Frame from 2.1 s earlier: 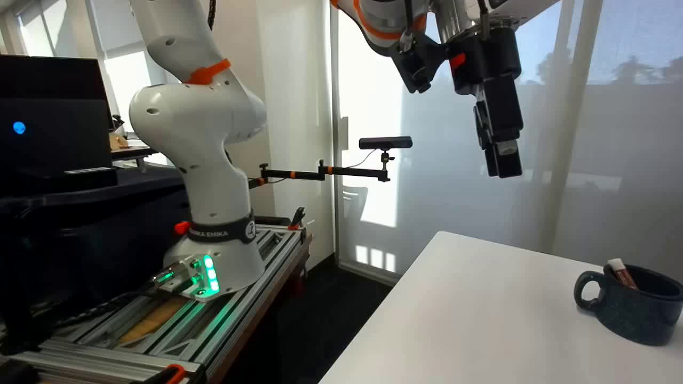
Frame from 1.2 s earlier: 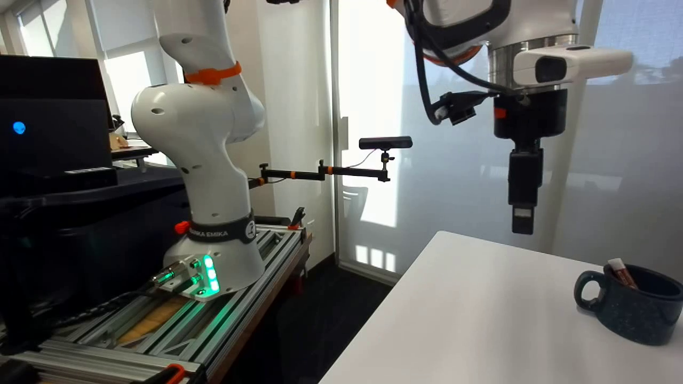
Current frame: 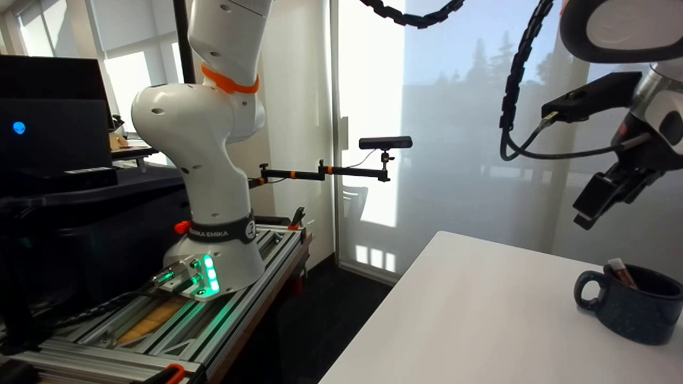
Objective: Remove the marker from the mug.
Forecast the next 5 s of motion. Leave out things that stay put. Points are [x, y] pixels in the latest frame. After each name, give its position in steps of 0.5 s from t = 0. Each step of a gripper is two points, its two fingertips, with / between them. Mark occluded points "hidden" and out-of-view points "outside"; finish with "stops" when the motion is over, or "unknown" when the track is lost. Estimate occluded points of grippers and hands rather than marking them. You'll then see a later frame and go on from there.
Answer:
gripper: [583, 227]/[620, 204] [592, 241]/[638, 221] [595, 250]/[639, 230] [593, 252]/[637, 233] [599, 254]/[642, 234] [613, 266]/[651, 246] [617, 263]/[654, 245] [614, 268]/[645, 255] [612, 271]/[635, 262] [611, 270]/[631, 263] [608, 271]/[625, 265]

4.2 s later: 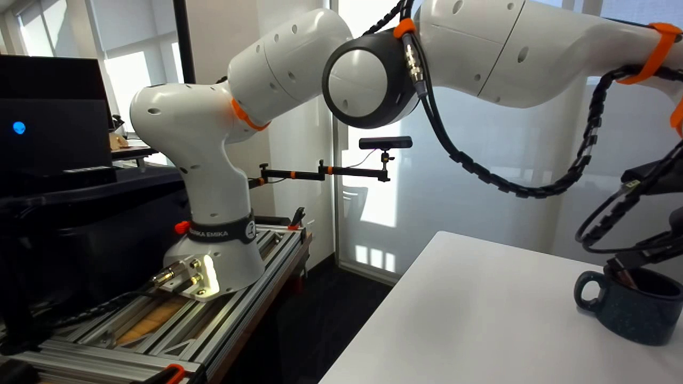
red Expo marker: [637, 294] [637, 294] [637, 294] [638, 293] [641, 267] [641, 248] [629, 263] [619, 306] [640, 341] [626, 354] [611, 358]
gripper: [613, 270]/[632, 263] [609, 271]/[631, 264] [609, 270]/[623, 266] [611, 268]/[619, 265] [616, 242]/[625, 239] [619, 211]/[628, 209] [610, 232]/[620, 231] [597, 273]/[607, 273] [613, 317]/[623, 317] [592, 317]/[603, 315] [578, 300]/[607, 289]

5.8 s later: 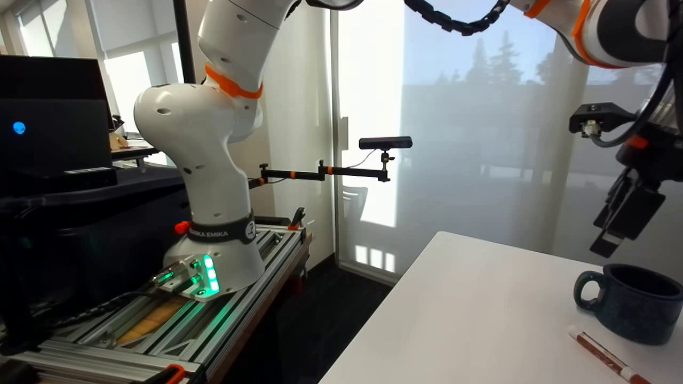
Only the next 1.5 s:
gripper: [601, 255]/[602, 231] [587, 235]/[574, 211] [559, 222]/[542, 199] [533, 213]/[516, 194]

